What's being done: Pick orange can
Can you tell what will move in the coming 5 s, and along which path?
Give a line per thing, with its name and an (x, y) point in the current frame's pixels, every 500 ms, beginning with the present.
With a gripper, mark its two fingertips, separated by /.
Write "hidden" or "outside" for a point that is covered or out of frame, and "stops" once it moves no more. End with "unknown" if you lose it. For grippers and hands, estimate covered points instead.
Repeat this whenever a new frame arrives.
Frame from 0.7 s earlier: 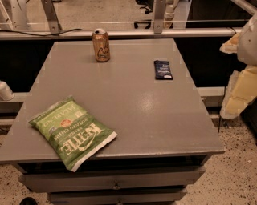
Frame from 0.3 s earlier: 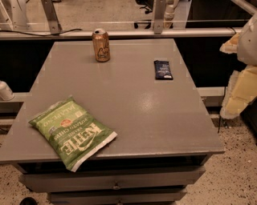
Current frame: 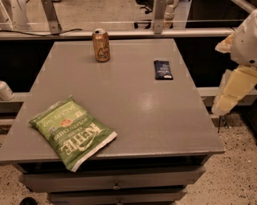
robot gripper: (217, 112)/(216, 48) (184, 98)/(192, 45) (165, 89)/(178, 43) (154, 82)/(171, 41) (147, 72)/(167, 36) (140, 63)/(160, 30) (134, 54)/(153, 24) (124, 50)/(143, 22) (113, 48)/(131, 22) (100, 51)/(118, 26) (93, 51)/(108, 30)

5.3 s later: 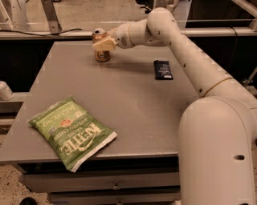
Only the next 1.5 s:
orange can: (101, 45) (102, 45) (103, 43) (103, 34)
robot gripper: (94, 47)/(101, 36) (95, 46)/(101, 37) (96, 44)/(102, 35) (96, 33)/(102, 25)

